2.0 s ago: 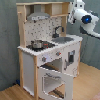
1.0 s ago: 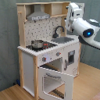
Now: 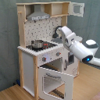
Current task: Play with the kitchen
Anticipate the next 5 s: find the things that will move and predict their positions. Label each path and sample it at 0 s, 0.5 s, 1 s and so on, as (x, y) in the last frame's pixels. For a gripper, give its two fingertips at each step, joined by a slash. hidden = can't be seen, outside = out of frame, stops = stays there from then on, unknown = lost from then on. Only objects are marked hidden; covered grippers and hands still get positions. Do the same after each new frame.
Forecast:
gripper: (60, 30)/(61, 37) (61, 37)/(63, 44) (64, 41)/(66, 46) (67, 44)/(70, 49) (70, 49)/(73, 53) (67, 53)/(71, 56) (66, 56)/(70, 58) (65, 58)/(68, 61) (64, 59)/(66, 63) (62, 61)/(63, 66) (60, 64)/(60, 70)

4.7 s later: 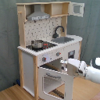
white oven door with window: (55, 87) (55, 87) (55, 87) (55, 87) (55, 87) (55, 87) (55, 87) (56, 86) (56, 83) (55, 80) (53, 78)
gripper: (61, 62)/(62, 67) (59, 66)/(59, 72) (58, 70)/(58, 77) (57, 73)/(57, 81) (56, 76)/(56, 85) (56, 81)/(56, 91) (57, 81)/(57, 91) (59, 79)/(58, 88) (61, 75)/(60, 83) (63, 69)/(62, 76) (61, 64)/(60, 71)

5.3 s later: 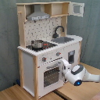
gripper: (59, 63)/(59, 70) (59, 62)/(58, 70) (59, 61)/(59, 69) (58, 61)/(59, 68) (57, 59)/(59, 65) (57, 57)/(59, 63) (57, 55)/(60, 61) (57, 53)/(61, 58) (58, 53)/(62, 57) (59, 53)/(64, 57) (58, 53)/(63, 56)

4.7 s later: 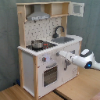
gripper: (60, 53)/(64, 56) (57, 53)/(62, 56) (55, 54)/(60, 56) (55, 52)/(59, 55) (58, 54)/(58, 54) stops

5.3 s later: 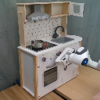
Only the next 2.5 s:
gripper: (58, 54)/(58, 54) (58, 54)/(58, 54) (55, 57)/(60, 51) (55, 56)/(60, 51) (55, 55)/(60, 52) (54, 54)/(60, 52)

